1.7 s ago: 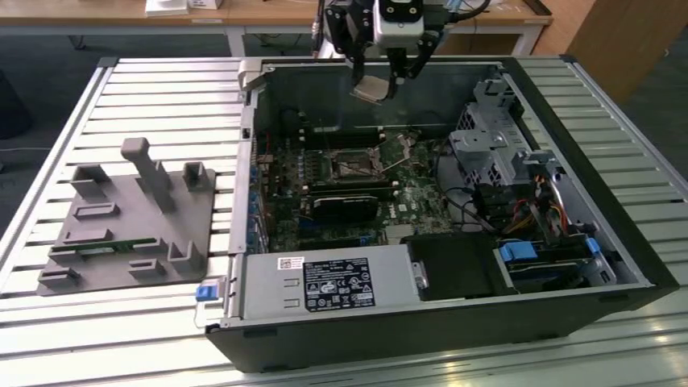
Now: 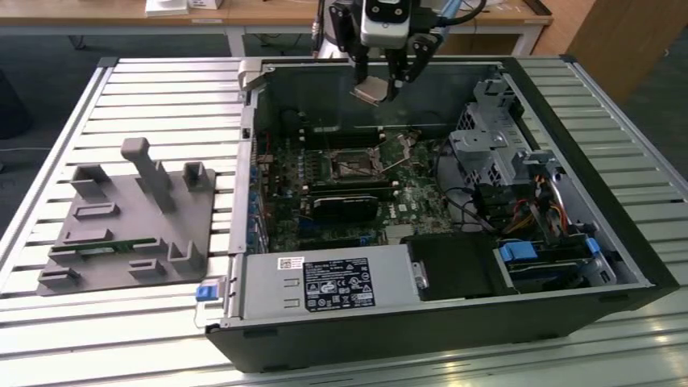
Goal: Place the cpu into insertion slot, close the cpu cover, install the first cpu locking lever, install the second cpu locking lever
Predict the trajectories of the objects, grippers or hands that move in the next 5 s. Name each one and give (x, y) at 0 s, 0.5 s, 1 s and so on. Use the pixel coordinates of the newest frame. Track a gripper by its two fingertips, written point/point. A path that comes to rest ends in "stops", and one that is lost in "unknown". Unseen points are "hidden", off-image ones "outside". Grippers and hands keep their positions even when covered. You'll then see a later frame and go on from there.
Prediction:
gripper: (389, 105)/(362, 91) (389, 105)/(363, 91) (389, 106)/(363, 91) (389, 107)/(365, 91) (388, 109)/(366, 92) (388, 110)/(368, 92) (387, 111)/(370, 93) (387, 113)/(371, 93) (386, 114)/(373, 95) stops

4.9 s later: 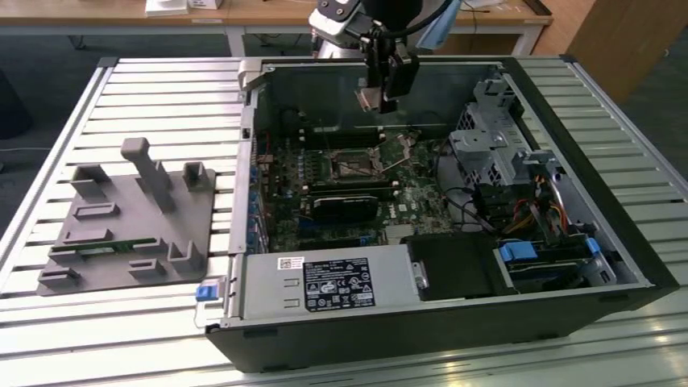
square silver CPU: (371, 98) (371, 101) (371, 103) (371, 105) (371, 107) (370, 110) (370, 113) (368, 116) (367, 119) (365, 120) (363, 125)
gripper: (385, 118)/(374, 98) (384, 121)/(375, 101) (383, 124)/(375, 103) (383, 126)/(374, 105) (382, 128)/(374, 107) (382, 130)/(375, 109) (381, 133)/(374, 113) (380, 137)/(372, 116) (378, 138)/(371, 118) (376, 139)/(369, 120) (372, 143)/(367, 124)

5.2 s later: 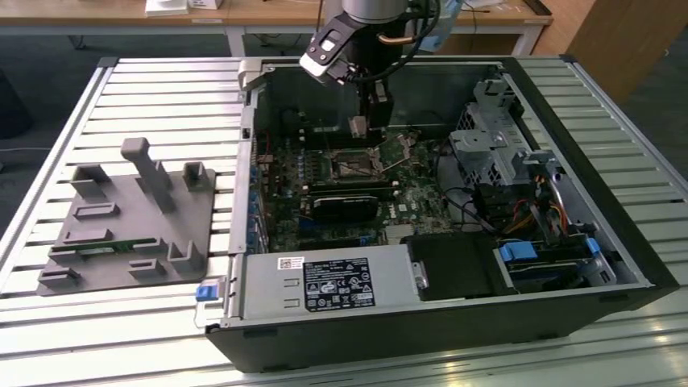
square silver CPU: (362, 127) (362, 129) (361, 131) (361, 132) (361, 133) (361, 135) (361, 136) (361, 137) (360, 140) (358, 142) (357, 145)
gripper: (371, 145)/(366, 126) (371, 148)/(365, 128) (371, 149)/(365, 130) (370, 150)/(365, 131) (370, 152)/(365, 132) (370, 153)/(365, 134) (370, 154)/(365, 135) (370, 155)/(365, 136) (369, 156)/(364, 137) (368, 158)/(363, 139) (364, 161)/(359, 142)

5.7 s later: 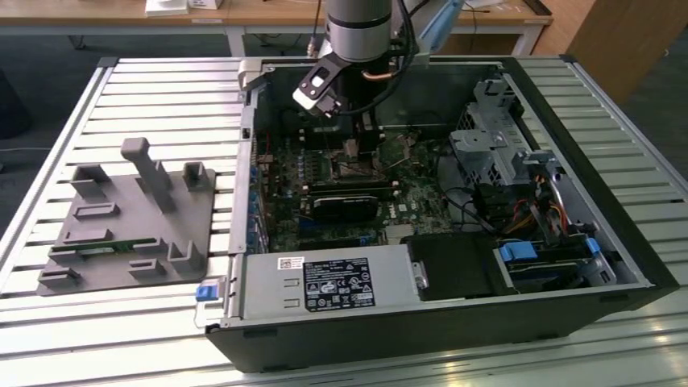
square silver CPU: (355, 148) (353, 152) (351, 156) (350, 157) (349, 159) (349, 160) stops
gripper: (363, 166)/(359, 148) (361, 170)/(357, 151) (360, 173)/(356, 155) (359, 175)/(355, 157) (358, 177)/(354, 158) (358, 179)/(354, 160) stops

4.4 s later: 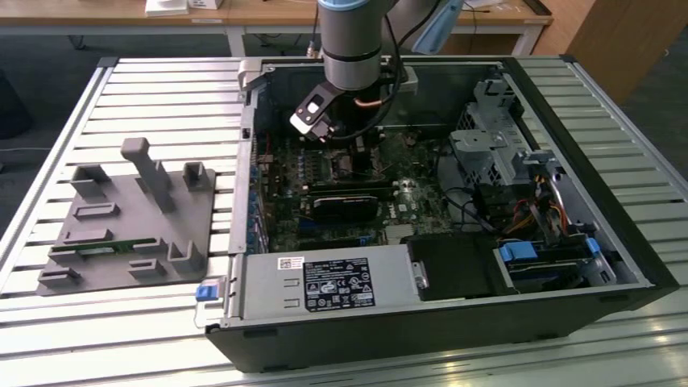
gripper: (357, 182)/(354, 164) (357, 183)/(353, 161) (357, 182)/(353, 160) (357, 181)/(353, 160) (357, 180)/(353, 159) (357, 177)/(353, 156) (356, 176)/(352, 157) (354, 173)/(352, 162) (352, 167)/(352, 166) stops

